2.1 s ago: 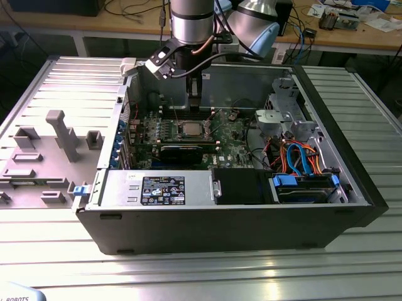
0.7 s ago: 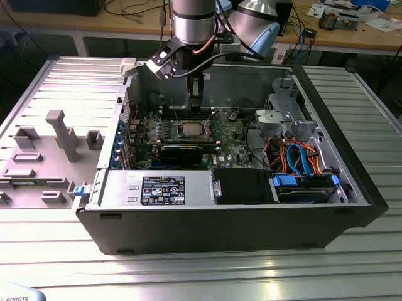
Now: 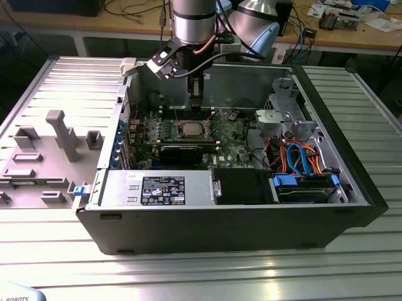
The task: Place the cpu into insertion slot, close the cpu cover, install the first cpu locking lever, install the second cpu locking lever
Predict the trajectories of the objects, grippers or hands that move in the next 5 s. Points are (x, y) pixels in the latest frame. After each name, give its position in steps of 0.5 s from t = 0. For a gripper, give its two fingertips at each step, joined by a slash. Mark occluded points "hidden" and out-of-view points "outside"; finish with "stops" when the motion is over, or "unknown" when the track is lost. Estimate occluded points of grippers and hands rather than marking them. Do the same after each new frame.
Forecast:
gripper: (196, 112)/(196, 112) (197, 112)/(197, 112) (199, 112)/(199, 112) (199, 112)/(199, 112) (200, 112)/(200, 112) (201, 112)/(201, 112) (201, 112)/(201, 112) (201, 112)/(201, 112) (201, 111)/(201, 110) stops

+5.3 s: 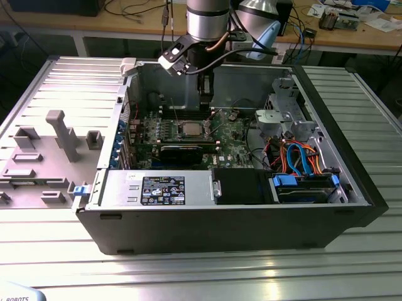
gripper: (204, 110)/(204, 110) (205, 110)/(205, 110) (205, 110)/(205, 110) (206, 110)/(206, 110) (207, 110)/(207, 110) (208, 110)/(208, 110) (209, 110)/(209, 110) (210, 110)/(210, 110) stops

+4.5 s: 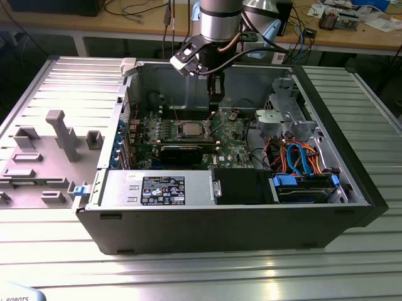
gripper: (213, 110)/(213, 110) (213, 110)/(213, 110) (213, 110)/(213, 110) (215, 111)/(215, 111) (215, 111)/(215, 111) (215, 111)/(215, 111) (216, 111)/(216, 111) (219, 111)/(219, 111) (226, 112)/(226, 112) (232, 114)/(232, 113) (233, 116)/(233, 116)

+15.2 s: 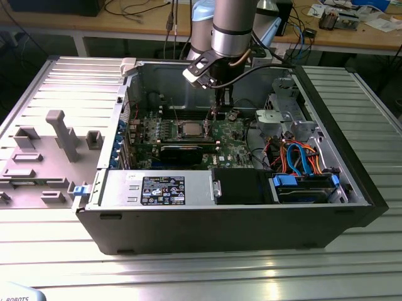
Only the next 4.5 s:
metal CPU socket cover: (210, 119) (210, 119) (210, 119) (210, 119) (209, 119) (206, 121) (199, 124) (193, 128) stops

